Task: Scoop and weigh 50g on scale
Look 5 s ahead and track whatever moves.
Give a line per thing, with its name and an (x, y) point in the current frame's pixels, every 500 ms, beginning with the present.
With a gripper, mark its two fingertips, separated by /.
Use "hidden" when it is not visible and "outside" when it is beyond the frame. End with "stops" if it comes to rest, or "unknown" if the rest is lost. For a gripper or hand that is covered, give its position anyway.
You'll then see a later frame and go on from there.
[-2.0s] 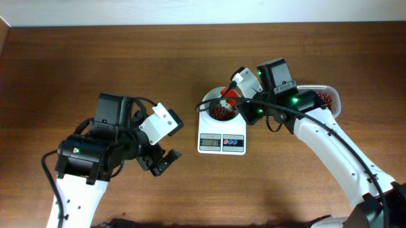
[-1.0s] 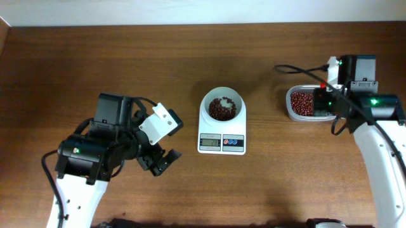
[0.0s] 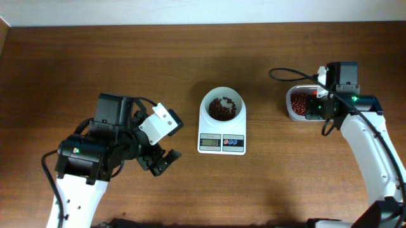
red measuring scoop: (317, 99) (318, 100) (319, 103) (320, 110) (324, 111) (328, 111) (330, 108) (325, 108) (301, 109) (266, 107) (249, 103)
robot's right gripper: (317, 106)/(317, 106) (327, 107)/(327, 108) (313, 109)/(313, 109) (314, 113)/(315, 113) (316, 113)/(316, 113) (326, 112)/(326, 112) (333, 110)/(333, 110) (329, 110)/(329, 110) (305, 109)/(305, 109) (268, 111)/(268, 111) (250, 107)/(250, 107)

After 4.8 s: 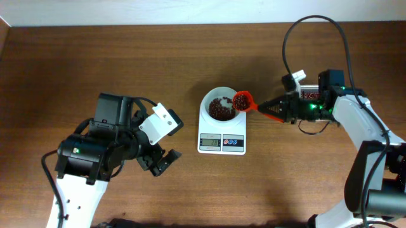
red measuring scoop: (253, 105) (244, 99) (241, 97) (241, 97) (239, 95) (231, 98) (233, 98) (232, 100) (232, 97) (237, 94) (247, 88)
robot's right gripper: (258, 108)/(258, 108) (247, 98)/(247, 98) (246, 99)/(246, 99) (246, 101)/(246, 101) (246, 98)/(246, 98) (239, 101)/(239, 101) stops

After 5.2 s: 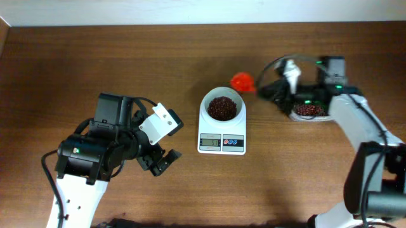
red measuring scoop: (251, 86) (317, 104) (324, 110) (277, 106) (236, 102) (234, 103) (236, 101) (237, 99) (241, 98) (244, 104) (242, 100)
robot's right gripper: (258, 91)/(258, 91) (330, 102)/(331, 102) (338, 123)/(338, 123) (259, 104)/(259, 104) (235, 105)/(235, 105) (234, 109)/(234, 109) (234, 106)/(234, 106) (242, 100)/(242, 100) (242, 102)/(243, 102) (246, 107)/(246, 107) (245, 103)/(245, 103)

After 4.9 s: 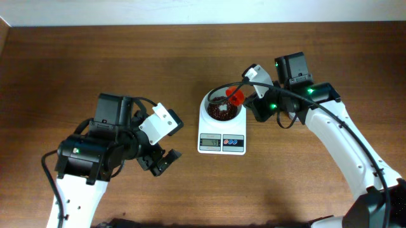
red measuring scoop: (242, 100) (243, 101) (240, 101) (240, 101) (240, 101) (239, 102) (259, 104) (313, 110) (367, 116) (313, 147) (281, 164)
robot's right gripper: (245, 103)/(245, 103) (245, 103)/(245, 103) (243, 104)/(243, 104) (243, 104)/(243, 104) (243, 105)/(243, 105) (242, 105)/(243, 105) (265, 101)/(266, 101) (318, 106)/(318, 106) (364, 109)/(364, 109) (287, 157)/(287, 157) (277, 167)/(282, 172)

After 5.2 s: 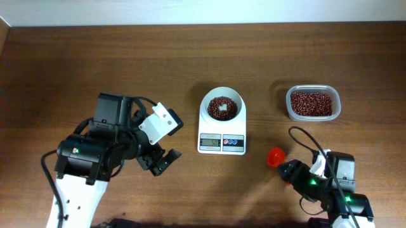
red measuring scoop: (281, 165) (282, 171) (284, 177) stops
robot's right gripper: (279, 167)/(292, 179) (287, 149)/(309, 164) (296, 125)/(323, 133) (298, 146)/(328, 152) (316, 187)/(355, 188) (301, 145)/(335, 143) (295, 137)/(327, 135) (296, 134)/(327, 135) (298, 136)/(332, 137) stops

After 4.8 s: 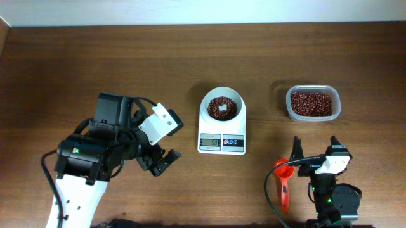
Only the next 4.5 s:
robot's left gripper: (159, 127)/(180, 156) (150, 130)/(174, 161) (124, 149)/(158, 180) (125, 143)/(162, 159) (117, 135)/(151, 140) (111, 139)/(145, 139) stops

